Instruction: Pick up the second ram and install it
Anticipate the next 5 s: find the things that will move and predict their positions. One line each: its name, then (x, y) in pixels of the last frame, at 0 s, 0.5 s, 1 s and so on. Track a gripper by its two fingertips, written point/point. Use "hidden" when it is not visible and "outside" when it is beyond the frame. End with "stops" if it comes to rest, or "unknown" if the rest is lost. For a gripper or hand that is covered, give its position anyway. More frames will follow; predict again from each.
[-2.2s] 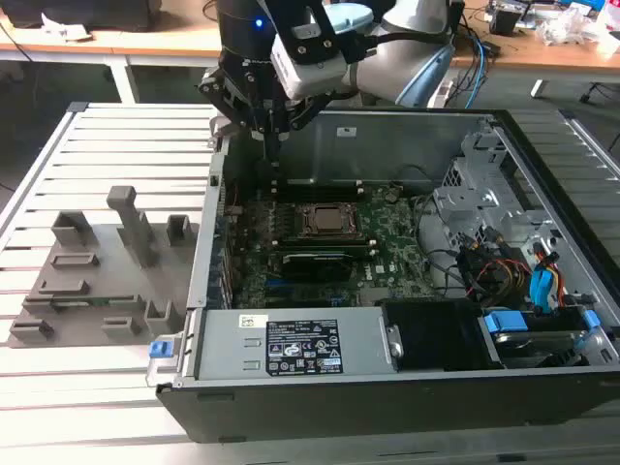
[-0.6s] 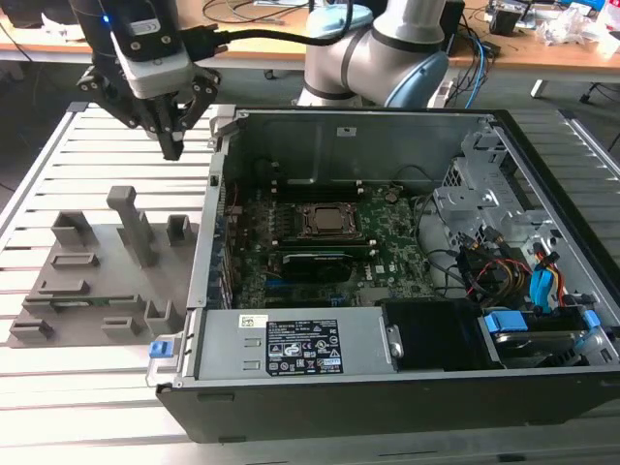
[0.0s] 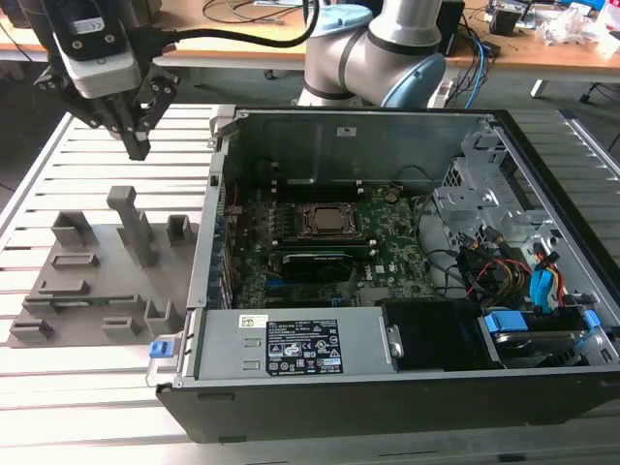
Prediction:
black robot gripper: (135, 160)/(142, 159) (106, 160)/(113, 159) (84, 160)/(92, 159) (65, 161)/(73, 160) (48, 162)/(56, 160) (32, 162)/(39, 161) (24, 163)/(31, 161) (23, 163)/(30, 161) (21, 164)/(28, 162) (23, 166)/(29, 164) (21, 169)/(28, 167)

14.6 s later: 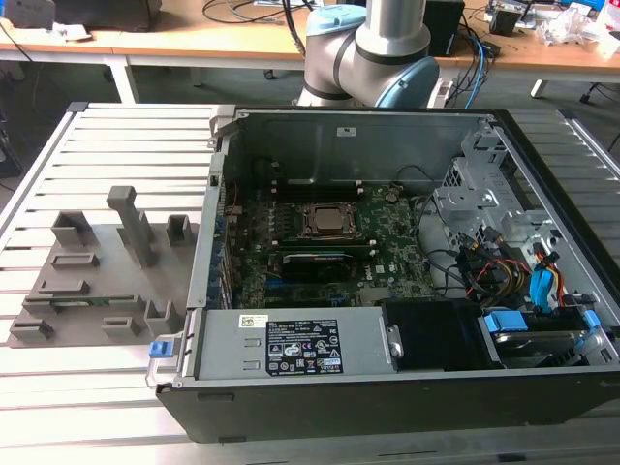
black robot gripper: (15, 176)/(19, 171) (16, 176)/(20, 171) (17, 176)/(21, 172) (18, 177)/(22, 172) (19, 177)/(23, 172) (19, 178)/(23, 173) (19, 179)/(23, 174) (19, 180)/(24, 174) (19, 178)/(24, 172) (12, 184)/(28, 167) (13, 190)/(31, 168)

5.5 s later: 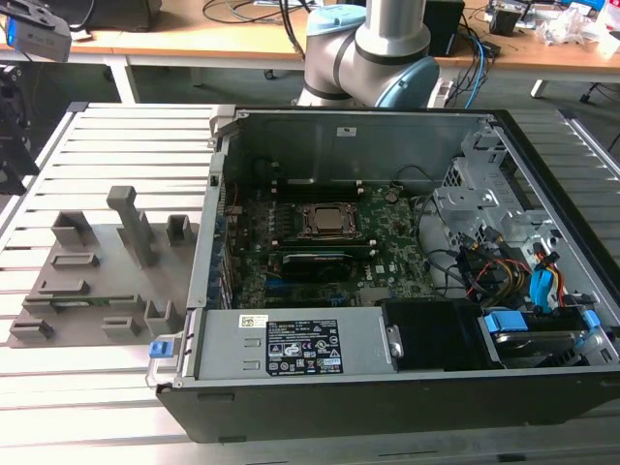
black robot gripper: (18, 195)/(34, 173) (22, 199)/(36, 178) (25, 204)/(39, 183) (28, 208)/(41, 188) (31, 213)/(44, 192) (34, 217)/(48, 197) (38, 223)/(51, 203) (43, 231)/(56, 211) (49, 238)/(62, 218) (54, 246)/(66, 226) (57, 254)/(69, 233)

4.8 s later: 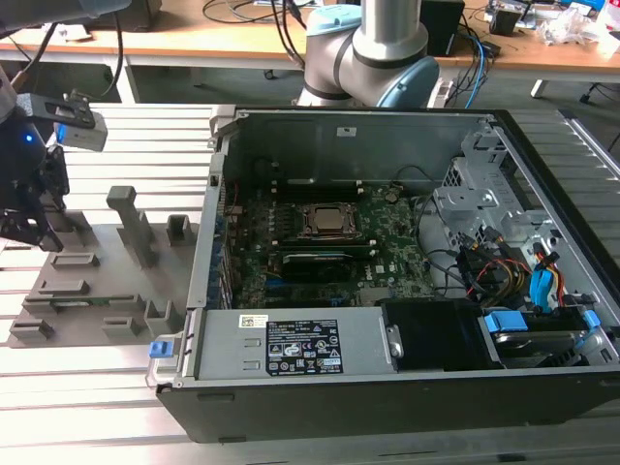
black robot gripper: (56, 251)/(68, 231) (57, 261)/(69, 240) (59, 269)/(70, 248) (62, 274)/(73, 254) (67, 280)/(77, 260) (74, 290)/(83, 270) (78, 301)/(87, 282) (82, 307)/(89, 291) (85, 305)/(90, 295) stops

